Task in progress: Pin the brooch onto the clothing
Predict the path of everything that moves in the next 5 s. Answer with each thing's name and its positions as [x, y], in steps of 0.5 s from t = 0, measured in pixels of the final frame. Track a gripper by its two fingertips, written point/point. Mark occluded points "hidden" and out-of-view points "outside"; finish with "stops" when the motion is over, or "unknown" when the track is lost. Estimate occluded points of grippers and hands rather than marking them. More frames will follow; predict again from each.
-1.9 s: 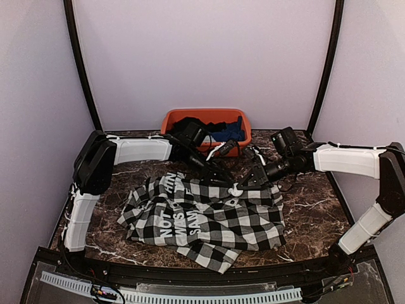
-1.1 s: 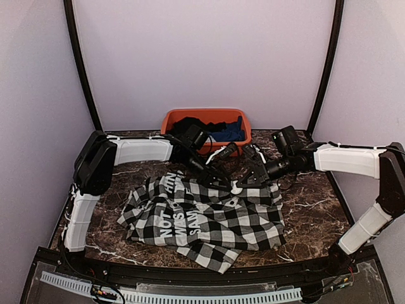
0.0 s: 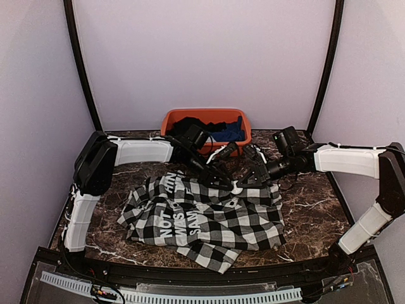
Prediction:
left gripper: [231, 190]/[234, 187] [232, 190]/[235, 186] [233, 189]/[236, 186] [234, 189]/[237, 186] [235, 190]/[238, 187] [233, 192]/[236, 188] [224, 190]/[231, 184] [205, 180]/[214, 174] [178, 172]/[187, 166] [160, 176]/[167, 172] [163, 184]/[167, 181]
right gripper: [237, 184]/[239, 187] [238, 183]/[240, 186] [239, 183]/[241, 186] [239, 183]/[241, 187] [239, 184]/[242, 188] [240, 185]/[243, 189] [240, 183]/[243, 187] [240, 164]/[246, 171] [247, 172]/[255, 178] [256, 197]/[265, 199] [261, 196]/[268, 197]

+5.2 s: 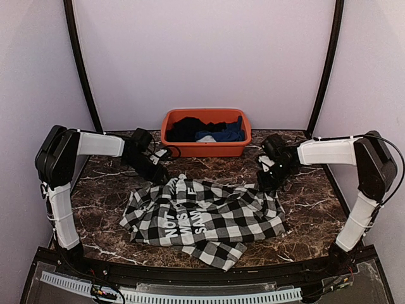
black-and-white plaid shirt: [205, 217] [217, 200] [210, 198] [209, 198] [209, 199] [212, 207] [210, 216] [209, 221] [211, 219] [216, 215] [215, 216]
dark round brooch: [230, 201] [240, 190] [234, 191] hidden hidden hidden [228, 215] [228, 215] [231, 211] [242, 200] [243, 201]
yellow round brooch: [182, 177] [197, 167] [187, 162] hidden [186, 165] hidden [189, 176] [190, 176] [191, 176] [197, 176] [197, 177]
left gripper: [164, 184]/[167, 181] [165, 168]/[168, 165] [150, 166]/[153, 164] [186, 198]/[192, 195] [216, 229]/[224, 224] [210, 231]/[214, 229] [179, 212]/[185, 209] [166, 213]/[175, 208] [165, 221]/[174, 217] [163, 220]/[172, 217] [163, 215]/[172, 211]
right gripper: [263, 191]/[268, 191] [266, 165]/[271, 165] [267, 174]/[273, 173] [266, 179]/[273, 178] [265, 181]/[272, 181] [263, 172]/[271, 173] [257, 183]/[265, 184] [253, 193]/[259, 192] [254, 186]/[260, 186] [255, 167]/[261, 167] [254, 168]/[262, 167]

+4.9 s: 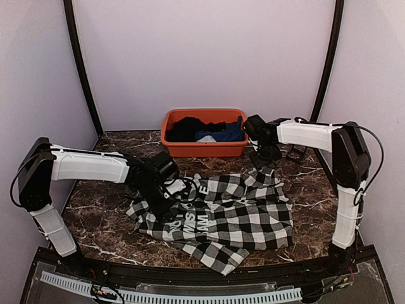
black-and-white plaid shirt: [215, 217] [213, 215] [213, 215] [213, 215] [213, 216] [213, 218] [211, 216] [206, 213] stops
dark round brooch: [243, 201] [243, 201] [243, 201] [243, 201] [243, 201] [244, 201] hidden hidden [234, 202] stops
yellow round brooch: [197, 177] [197, 177] [197, 177] [197, 177] [196, 177] [193, 178] [186, 175] [180, 173] [179, 173] [180, 174] [179, 178]
left gripper: [164, 221]/[173, 217] [158, 172]/[166, 168] [171, 173]/[178, 170] [179, 175]/[185, 171] [178, 180]/[182, 177] [172, 184]/[176, 181] [162, 173]/[166, 171] [157, 172]/[161, 170] [159, 168]/[166, 164] [161, 193]/[168, 188] [157, 206]/[164, 201]
right gripper: [258, 169]/[266, 167] [227, 158]/[237, 165] [212, 172]/[222, 178] [208, 176]/[217, 181] [210, 199]/[218, 204] [215, 209]/[224, 213] [220, 216]/[230, 220] [218, 214]/[228, 218] [205, 167]/[214, 172] [201, 174]/[208, 177] [201, 191]/[206, 193]

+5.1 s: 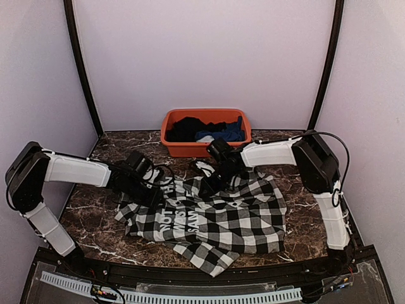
black-and-white plaid shirt: [206, 216] [208, 222] [208, 222] [208, 222] [207, 222] [206, 222] [206, 222] [206, 222] [207, 223] [208, 224] [201, 198]
dark round brooch: [235, 204] [240, 211] [240, 211] [240, 211] [238, 211] [236, 211] [235, 211] [235, 211] [237, 212] [238, 212] [234, 184]
yellow round brooch: [178, 180] [184, 182] [184, 182] [186, 187] [183, 189] [180, 189] [180, 189] [180, 189] [180, 190] [181, 189] [175, 161]
left gripper: [156, 207]/[162, 202] [165, 186]/[171, 182] [174, 182]/[180, 178] [179, 190]/[184, 187] [169, 180]/[175, 174] [156, 160]/[162, 153] [146, 171]/[152, 166] [152, 178]/[158, 174] [161, 186]/[167, 181] [162, 186]/[165, 184] [155, 157]/[158, 154]
right gripper: [201, 195]/[206, 197] [204, 202]/[209, 204] [206, 183]/[213, 186] [204, 178]/[211, 181] [215, 171]/[222, 175] [230, 160]/[237, 164] [243, 166]/[249, 168] [249, 170]/[255, 171] [250, 171]/[255, 172] [247, 168]/[252, 170] [255, 146]/[258, 149]

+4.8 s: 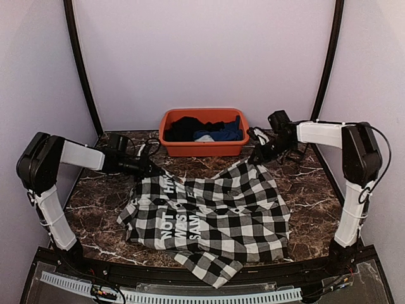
black-and-white plaid shirt: [208, 219] [187, 154] [186, 176] [185, 198] [185, 199] [185, 199] [185, 198] [185, 178] [189, 179] [193, 190] [193, 193]
dark round brooch: [237, 210] [228, 130] hidden hidden hidden hidden hidden hidden [242, 189] [238, 192] [232, 187]
yellow round brooch: [180, 180] [165, 120] [171, 169] [178, 218] [178, 219] [178, 219] [178, 219] [173, 179] [166, 171] [173, 180] [179, 180]
left gripper: [161, 175]/[164, 172] [144, 118]/[146, 114] [150, 158]/[154, 155] [156, 199]/[162, 195] [139, 204]/[145, 199] [143, 206]/[148, 202] [143, 209]/[146, 206] [124, 149]/[127, 145] [108, 137]/[111, 133] [123, 152]/[126, 148] [141, 164]/[144, 161]
right gripper: [249, 161]/[253, 164] [266, 113]/[268, 116] [268, 148]/[270, 152] [270, 185]/[273, 188] [270, 186]/[273, 189] [268, 185]/[272, 188] [267, 183]/[270, 186] [278, 156]/[280, 159] [285, 150]/[287, 154] [274, 158]/[277, 160] [259, 160]/[264, 162]

